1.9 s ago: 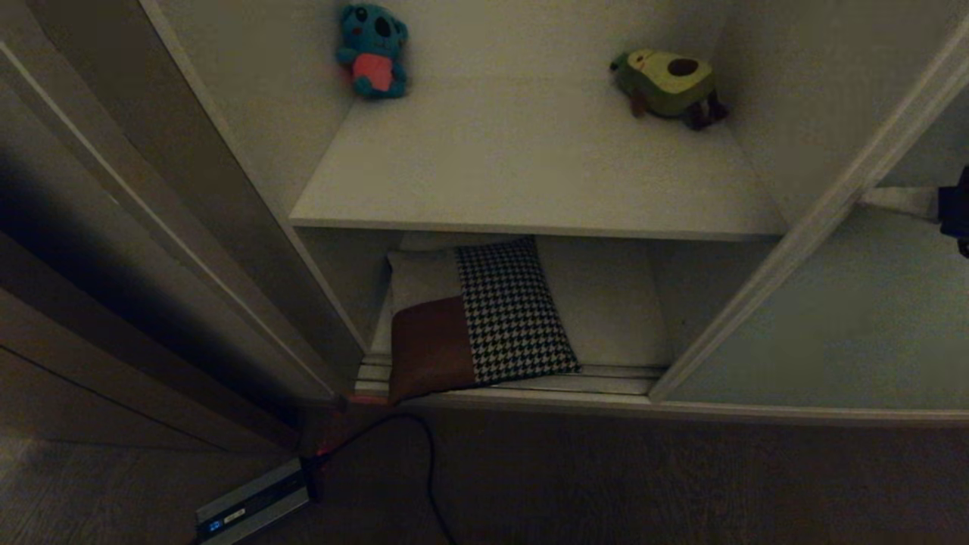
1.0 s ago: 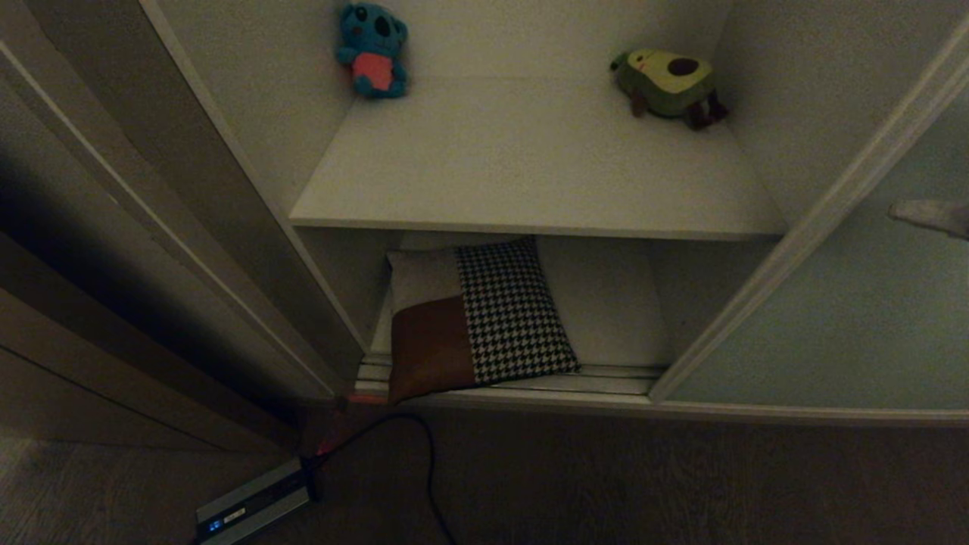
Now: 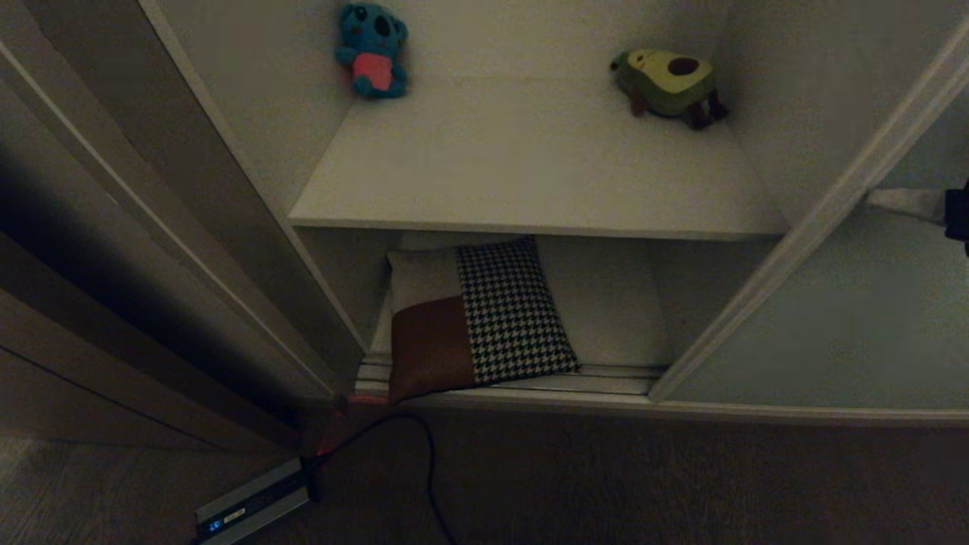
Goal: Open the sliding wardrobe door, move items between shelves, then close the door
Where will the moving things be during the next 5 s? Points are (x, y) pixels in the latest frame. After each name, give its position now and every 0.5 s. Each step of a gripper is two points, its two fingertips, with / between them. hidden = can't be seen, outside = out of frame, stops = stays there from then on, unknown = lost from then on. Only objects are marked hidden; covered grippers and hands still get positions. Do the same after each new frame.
pale green sliding wardrobe door: (860, 277) (856, 271) (842, 242) (811, 228) (781, 214) (756, 205) (747, 204) stops
robot's right gripper: (880, 181)/(881, 181) (856, 173)/(857, 174) (787, 147)/(788, 147) (782, 196)/(783, 195) (809, 247)/(810, 247) (807, 264)/(808, 264) (795, 285)/(795, 284) (857, 256)/(858, 256) outside outside outside

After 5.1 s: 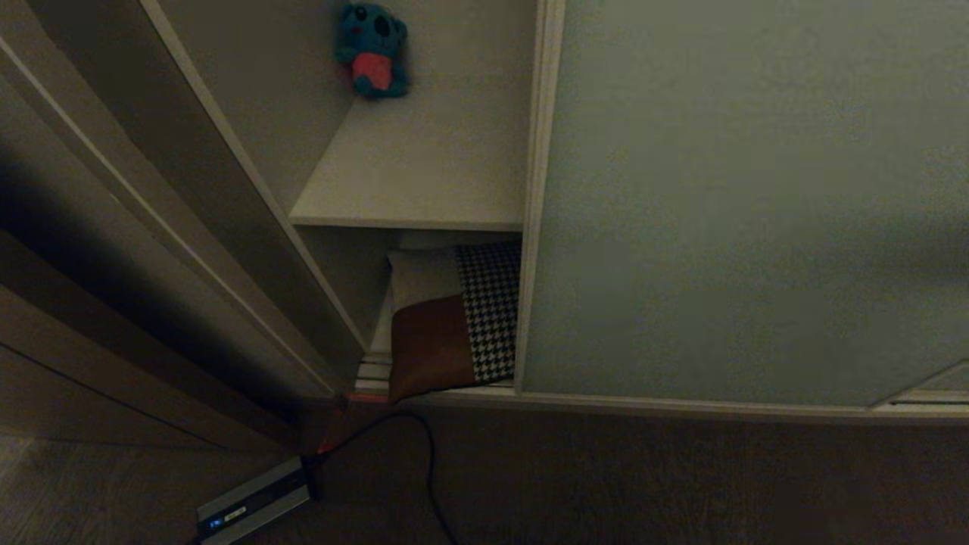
pale green sliding wardrobe door: (745, 204) (745, 204) (745, 204) (745, 204) (745, 204) (745, 204) (743, 204) (728, 201) (702, 196) (674, 190) (660, 187)
brown and houndstooth patchwork cushion: (474, 318) (474, 318) (474, 318) (474, 318) (474, 318) (474, 318) (474, 318) (468, 314) (460, 308) (454, 302) (453, 301)

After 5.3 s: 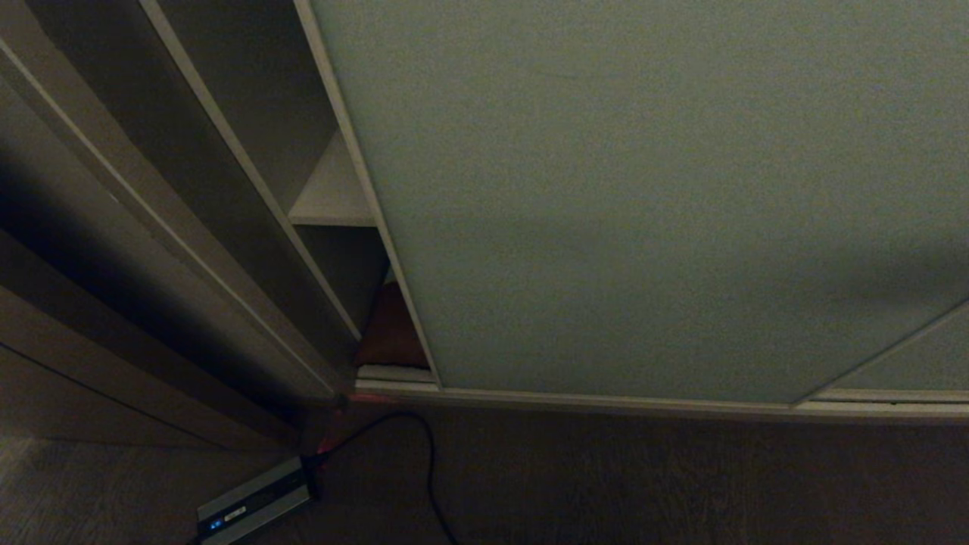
pale green sliding wardrobe door: (657, 186) (657, 186) (657, 186) (656, 186) (654, 186) (654, 186) (654, 186) (654, 186) (654, 186) (652, 186) (632, 182)

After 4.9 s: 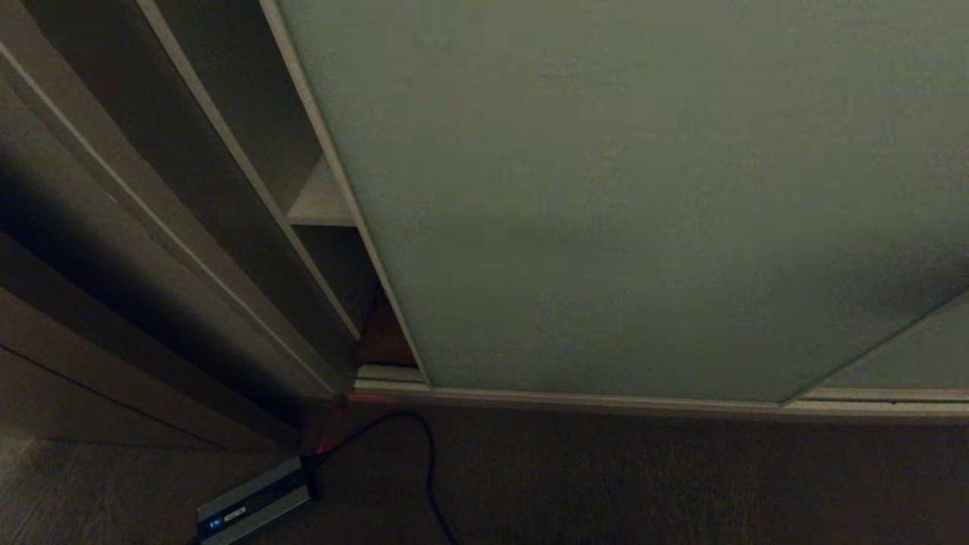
pale green sliding wardrobe door: (640, 183) (609, 178) (572, 173) (558, 170) (545, 168) stops

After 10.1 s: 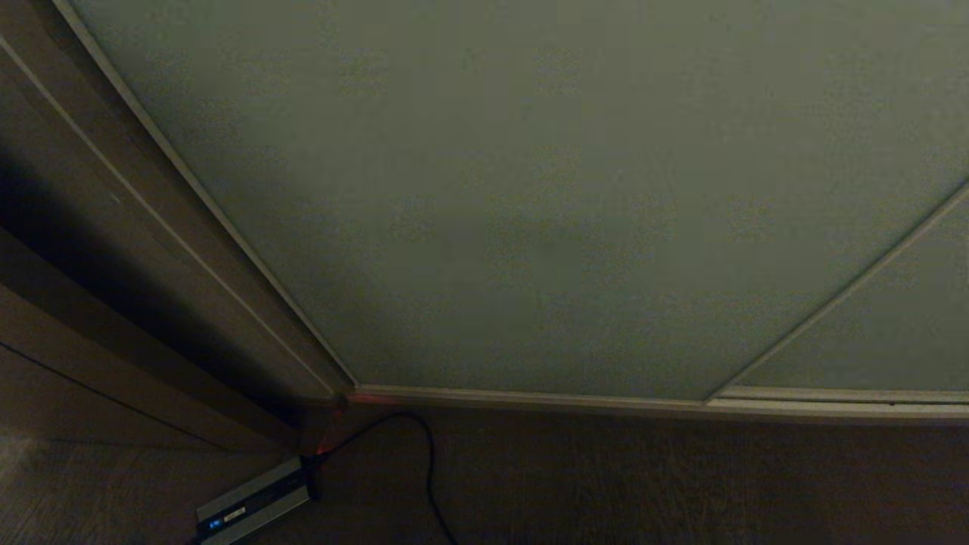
pale green sliding wardrobe door: (545, 168) (545, 168) (546, 168) (552, 170) (561, 171) (570, 173) (571, 173) (577, 173) (604, 177) (628, 181) (642, 183)

